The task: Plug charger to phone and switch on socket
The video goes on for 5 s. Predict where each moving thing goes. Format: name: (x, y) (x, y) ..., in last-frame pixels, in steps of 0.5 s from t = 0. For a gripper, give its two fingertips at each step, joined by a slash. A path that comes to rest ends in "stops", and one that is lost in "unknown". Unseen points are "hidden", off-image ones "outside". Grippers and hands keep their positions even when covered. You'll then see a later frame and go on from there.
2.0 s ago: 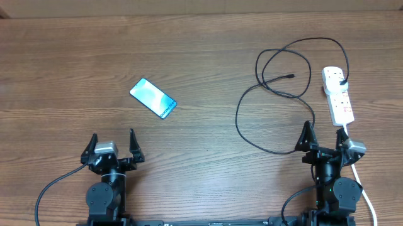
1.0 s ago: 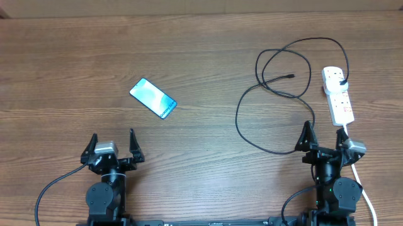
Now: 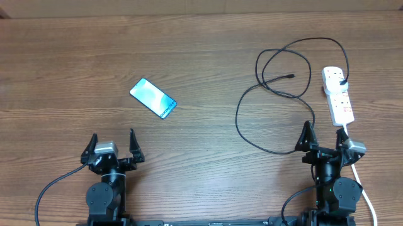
robot's left gripper: (97, 136)/(131, 131) (97, 136)/(131, 131) (96, 135)/(131, 130) (103, 128)/(138, 127) (87, 125)/(127, 124) (77, 97)/(119, 94) (122, 89)/(154, 88) (140, 113)/(164, 97) (125, 96)/(150, 73) (134, 108)/(154, 87) (141, 112)/(158, 91)

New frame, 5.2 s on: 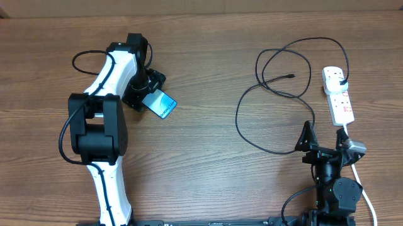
blue-screen Galaxy phone: (153, 99) (153, 99) (153, 99) (153, 101) (155, 103) (157, 105) (157, 105) (157, 105) (157, 105) (158, 106) (161, 115)
robot's left gripper: (142, 110)/(158, 89) (142, 107)/(158, 86) (145, 110)/(161, 89) (146, 110)/(159, 94) (144, 111)/(165, 98) (144, 111)/(168, 97) (142, 110)/(166, 97) (144, 110)/(167, 98) (147, 110)/(168, 98) (149, 109)/(167, 99) (152, 119)/(171, 110)

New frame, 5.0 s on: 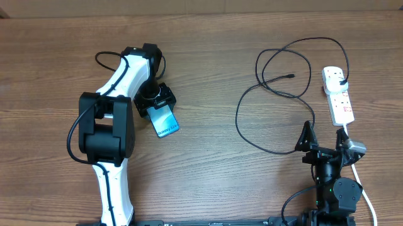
blue-screen Galaxy phone: (161, 115) (166, 118) (179, 119) (189, 115) (198, 111) (201, 108) stops
robot's left gripper: (152, 119)/(171, 110) (157, 121)/(176, 113) (173, 127)/(191, 116) (193, 118)/(206, 102) (196, 116)/(207, 99) stops
robot's right gripper: (309, 122)/(339, 129) (309, 122)/(339, 129) (309, 122)/(339, 129) (309, 122)/(339, 129) (293, 125)/(305, 128) (282, 131)/(296, 128) (260, 112)/(279, 112) (211, 119)/(228, 115) (199, 135)/(231, 133) (193, 118)/(222, 121) (196, 111)/(216, 114)

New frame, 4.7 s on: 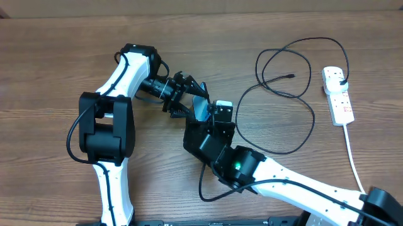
blue-screen Galaxy phone: (201, 107) (201, 107) (201, 106) (201, 105) (202, 104) (207, 103) (272, 93) (263, 98) (205, 119) (199, 124) (192, 126)
robot's left gripper: (197, 114)/(208, 97) (197, 114)/(208, 97) (197, 114)/(208, 97) (197, 114)/(208, 96) (198, 111)/(208, 93) (190, 110)/(201, 89) (146, 92)/(159, 76) (98, 135)/(133, 126) (152, 141)/(152, 115) (191, 132)/(190, 115) (188, 121)/(188, 118)
robot's right gripper: (191, 118)/(217, 120) (192, 107)/(209, 109) (193, 111)/(206, 111) (197, 112)/(205, 112) (203, 110)/(205, 110) (208, 111)/(208, 111) (276, 96)/(276, 96) (276, 109)/(276, 110) (212, 123)/(212, 123) (201, 128)/(201, 128) (197, 129)/(197, 130)

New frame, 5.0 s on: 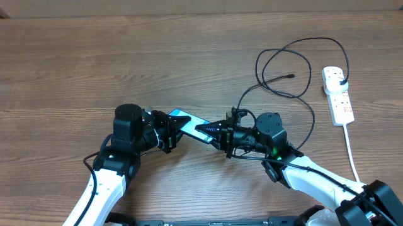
blue-screen Galaxy phone: (192, 126) (193, 117) (196, 109) (201, 99) (201, 99) (201, 99) (201, 99) (201, 98) stops
black charger cable: (287, 90) (287, 90) (287, 90) (287, 90) (287, 90) (287, 90) (288, 90) (292, 95) (289, 106) (284, 110) (282, 110)
robot's left gripper: (188, 121)/(188, 118) (183, 124)/(183, 123) (196, 95)/(196, 95) (206, 92)/(206, 91) (206, 92)/(206, 91) (206, 92)/(206, 91) (205, 92)/(206, 92) (206, 91)/(206, 91) (204, 89)/(204, 88) stops
robot's right gripper: (197, 129)/(197, 130) (215, 115)/(227, 127) (267, 92)/(291, 111) (268, 67)/(292, 85) (274, 66)/(285, 79) (275, 73)/(278, 77) (274, 70)/(274, 70) (276, 91)/(276, 91) (239, 146)/(239, 146) (218, 147)/(218, 147) (213, 143)/(213, 143)

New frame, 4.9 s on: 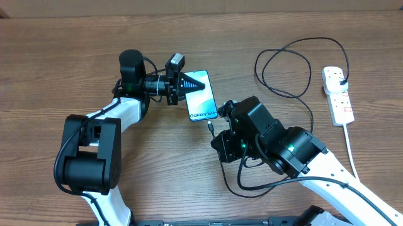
robot's right gripper: (214, 144)/(214, 144) (211, 143)/(211, 143) (211, 142)/(211, 142) (210, 141)/(210, 141) (210, 142)/(210, 142) (210, 141)/(210, 141) (212, 144)/(212, 144) (211, 143)/(211, 143) (210, 141)/(210, 141) (210, 141)/(210, 141) (208, 138)/(208, 138)

